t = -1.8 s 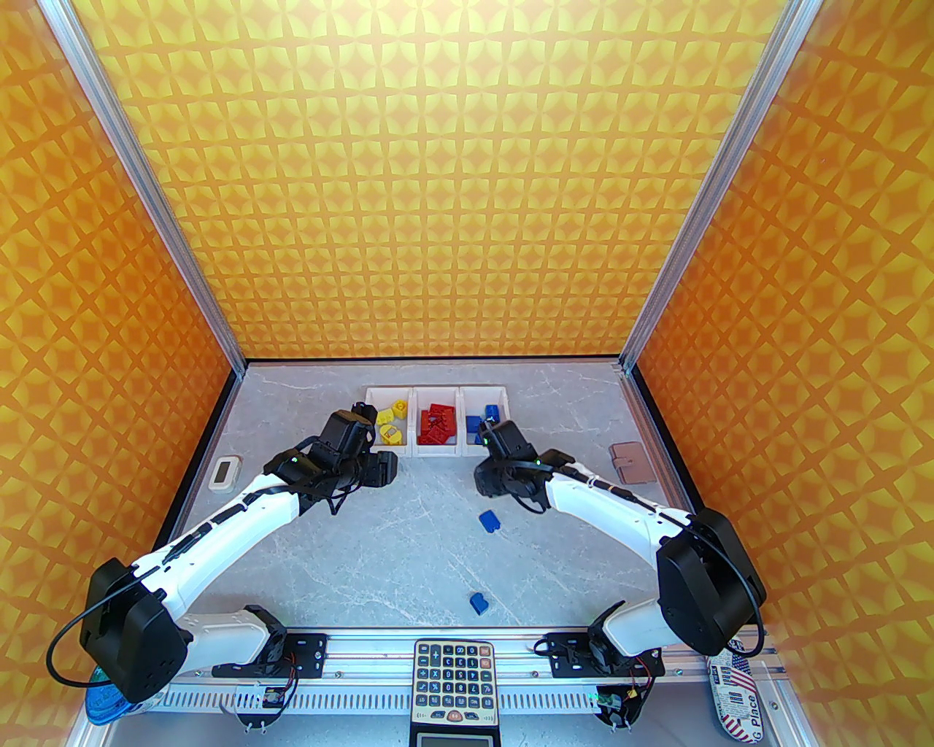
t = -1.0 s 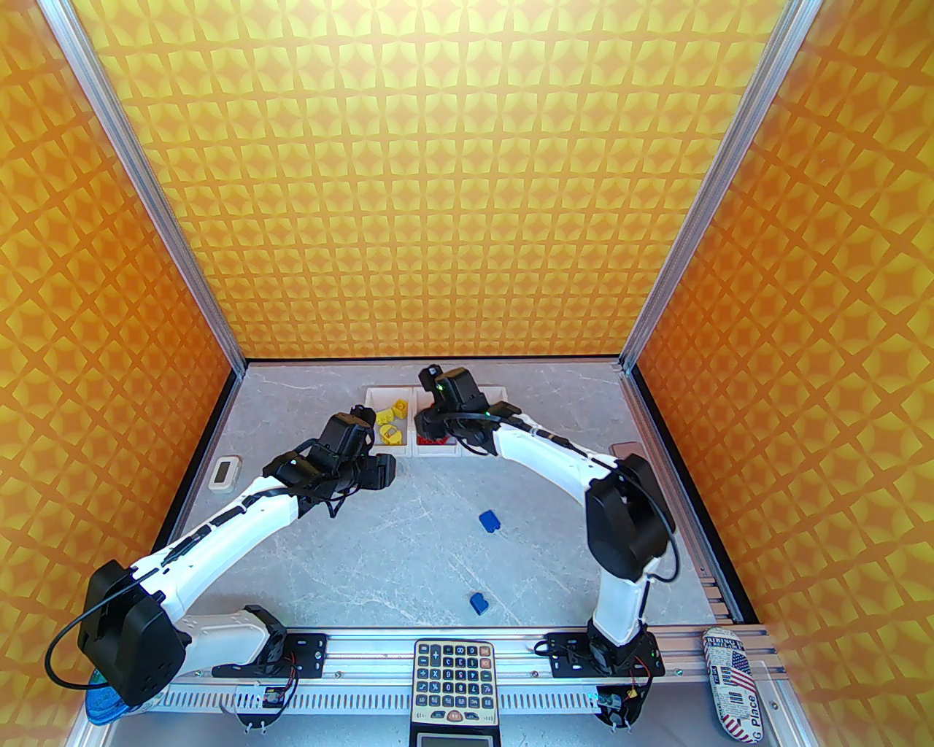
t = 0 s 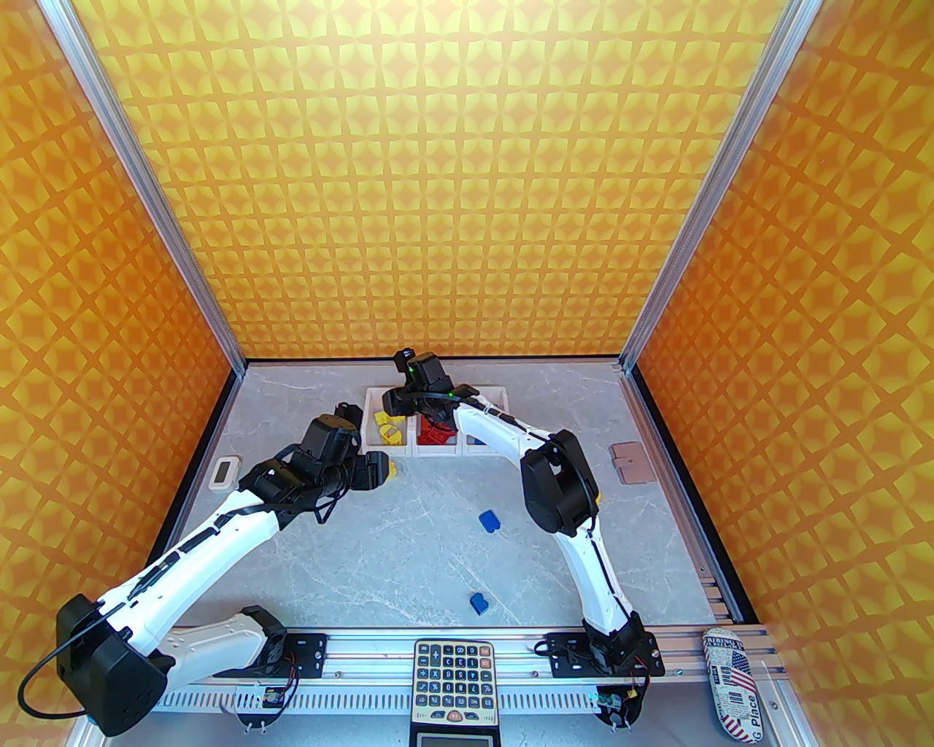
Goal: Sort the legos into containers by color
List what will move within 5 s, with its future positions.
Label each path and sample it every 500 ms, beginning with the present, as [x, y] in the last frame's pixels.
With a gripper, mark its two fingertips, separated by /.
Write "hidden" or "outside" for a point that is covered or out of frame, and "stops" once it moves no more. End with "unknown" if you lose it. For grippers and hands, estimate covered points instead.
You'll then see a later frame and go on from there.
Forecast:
left gripper: [384, 458]/[382, 479] [385, 461]/[384, 481] [393, 465]/[392, 486] [400, 468]/[401, 488] [402, 465]/[404, 483] [400, 462]/[400, 477] [398, 444]/[398, 458] [395, 425]/[395, 439] [394, 412]/[394, 425] [397, 405]/[397, 420] [396, 402]/[396, 421]
right gripper: [388, 395]/[393, 414] [400, 404]/[404, 423] [437, 425]/[442, 444] [469, 458]/[474, 479] [477, 464]/[481, 485] [480, 465]/[486, 486] [484, 468]/[489, 488] [487, 470]/[493, 490] [491, 472]/[496, 493] [496, 475]/[501, 496] [506, 479]/[511, 500]

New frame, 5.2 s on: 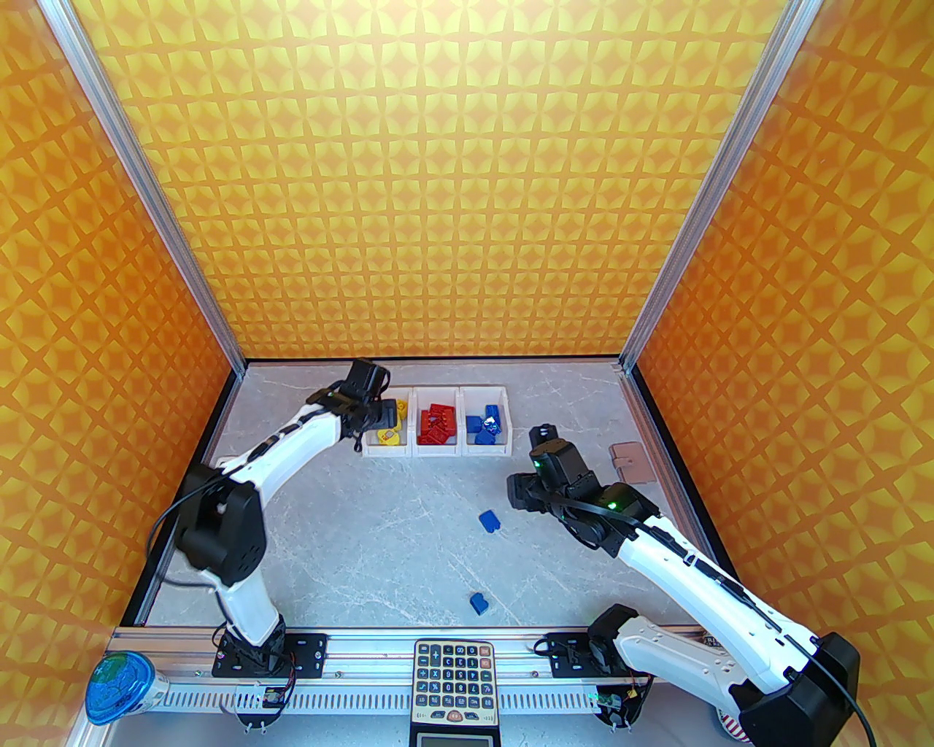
large yellow lego brick: hidden hidden hidden [587, 500] [587, 500] [587, 500] hidden hidden hidden [480, 407] [409, 407]
left gripper: [391, 404]/[390, 423] [398, 442]/[397, 462] [396, 456]/[395, 476] [393, 470]/[390, 490] [391, 477]/[388, 497] [390, 476]/[387, 497] [390, 474]/[387, 495] [390, 462]/[387, 483] stops
right gripper: [512, 480]/[517, 502] [555, 486]/[552, 508] [575, 480]/[568, 499] [573, 477]/[567, 497] [573, 477]/[567, 498] [577, 481]/[572, 500] [577, 473]/[573, 489] [560, 449]/[556, 467] [522, 424]/[522, 442] [476, 409]/[477, 426] [405, 404]/[410, 422]

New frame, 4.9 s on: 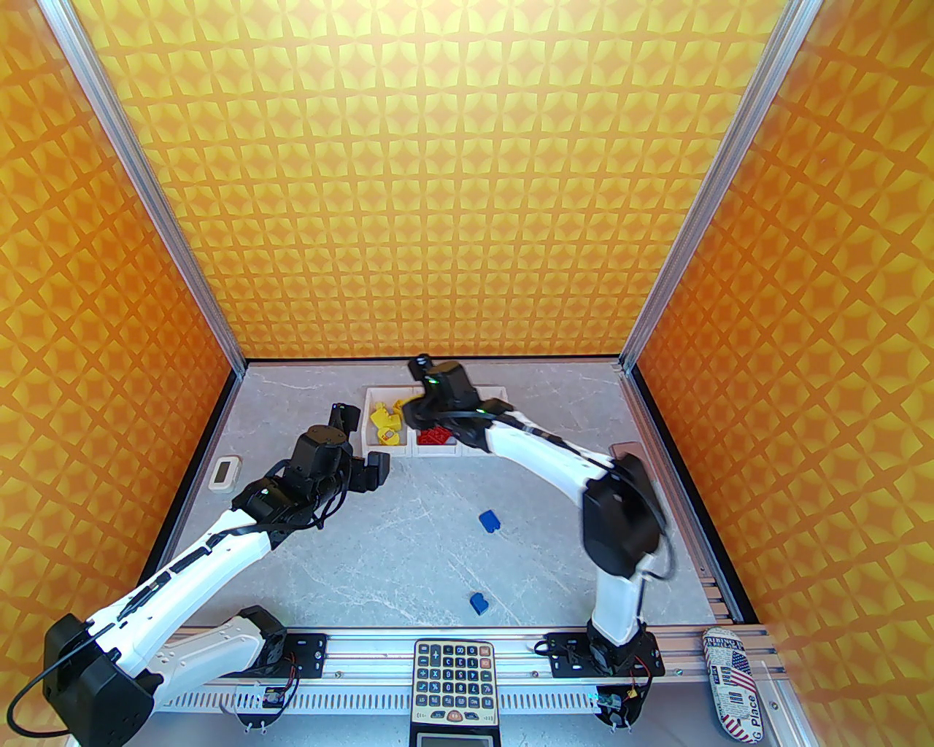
left gripper: [384, 458]/[381, 480] [384, 458]/[381, 480] [382, 460]/[379, 481] [382, 461]/[379, 483] [391, 475]/[387, 497] [414, 505]/[410, 527] [452, 530]/[446, 551] [492, 524]/[484, 543] [501, 525]/[491, 541] [502, 529]/[489, 541] [494, 521]/[483, 531]
right gripper: [409, 406]/[413, 423] [391, 400]/[395, 416] [384, 397]/[390, 417] [408, 405]/[413, 425] [434, 425]/[440, 445] [461, 453]/[468, 474] [477, 449]/[484, 470] [497, 441]/[500, 461] [503, 438]/[506, 459] stops

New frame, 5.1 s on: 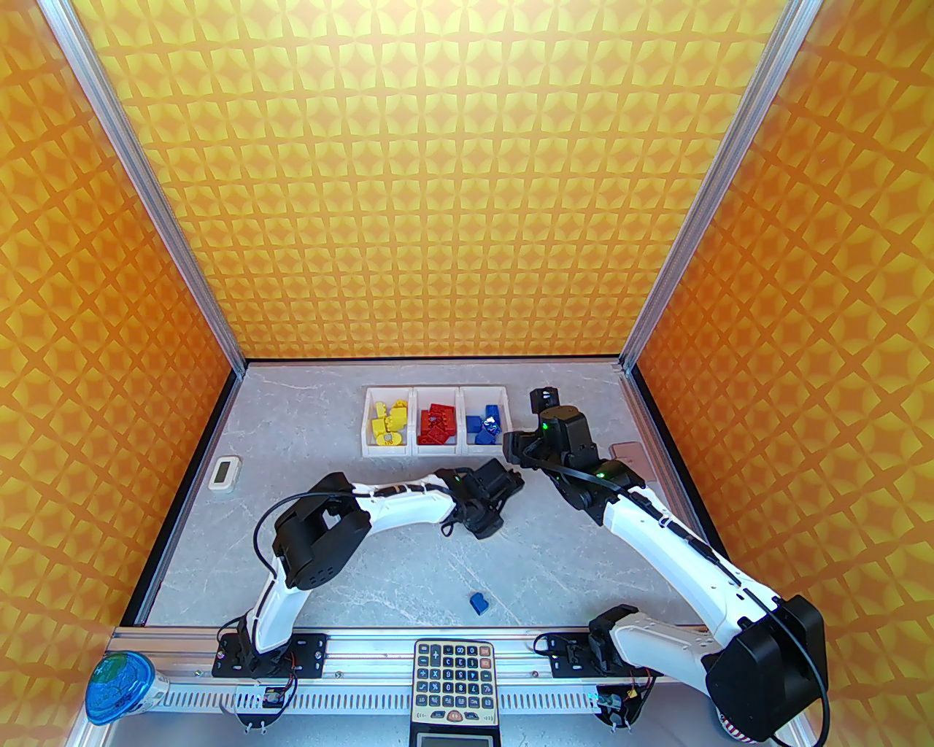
left gripper: [492, 519]/[482, 528] [477, 462]/[468, 471] [479, 430]/[472, 440] [487, 405]/[480, 419] [492, 400]/[485, 419] [469, 419]/[464, 438] [431, 455]/[426, 476] [393, 492]/[388, 514] stops
right gripper: [508, 438]/[511, 460] [515, 436]/[518, 458] [516, 436]/[519, 458] [515, 437]/[518, 459] [512, 439]/[515, 461] [503, 461]/[508, 483] [489, 513]/[496, 534] [474, 565]/[485, 585] [472, 575]/[484, 595] [469, 585]/[484, 605] [467, 595]/[483, 614]

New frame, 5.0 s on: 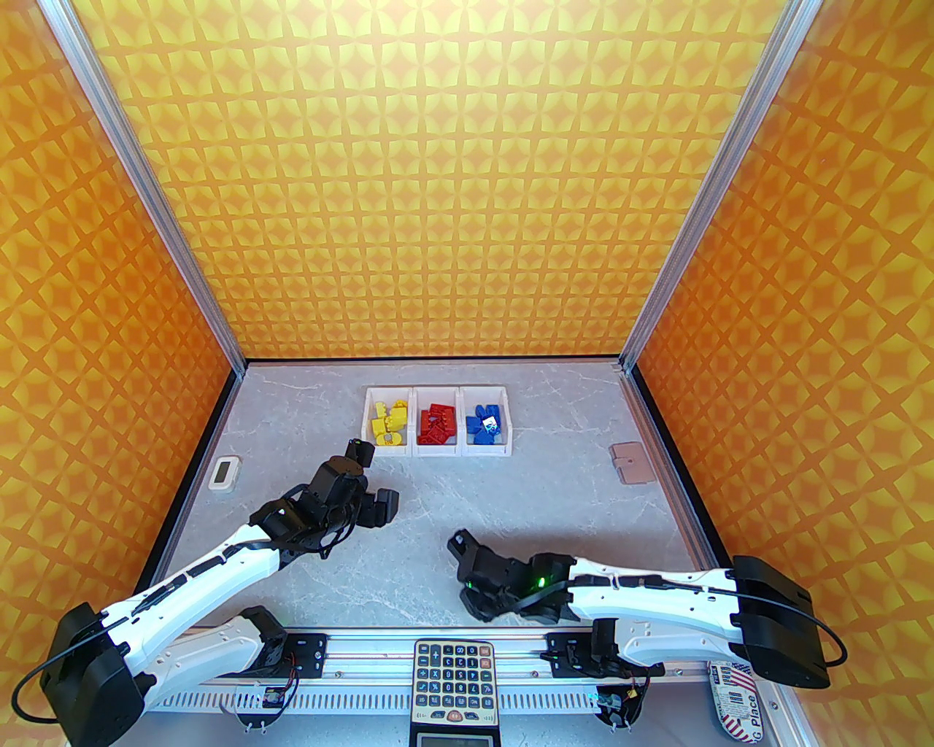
left gripper: [394, 496]/[390, 518] [391, 496]/[387, 517] [388, 496]/[384, 516] [388, 496]/[384, 516] [388, 496]/[384, 516] [387, 494]/[383, 514] [348, 476]/[347, 497] [299, 454]/[304, 476] [294, 452]/[297, 476] [308, 452]/[308, 476] [308, 452]/[308, 476]
right gripper: [467, 595]/[483, 614] [468, 597]/[482, 614] [468, 600]/[482, 614] [473, 585]/[483, 597] [482, 448]/[489, 460] [475, 397]/[479, 410] [512, 407]/[513, 424] [559, 433]/[558, 455] [554, 442]/[553, 462] [541, 452]/[539, 474] [537, 451]/[536, 473]

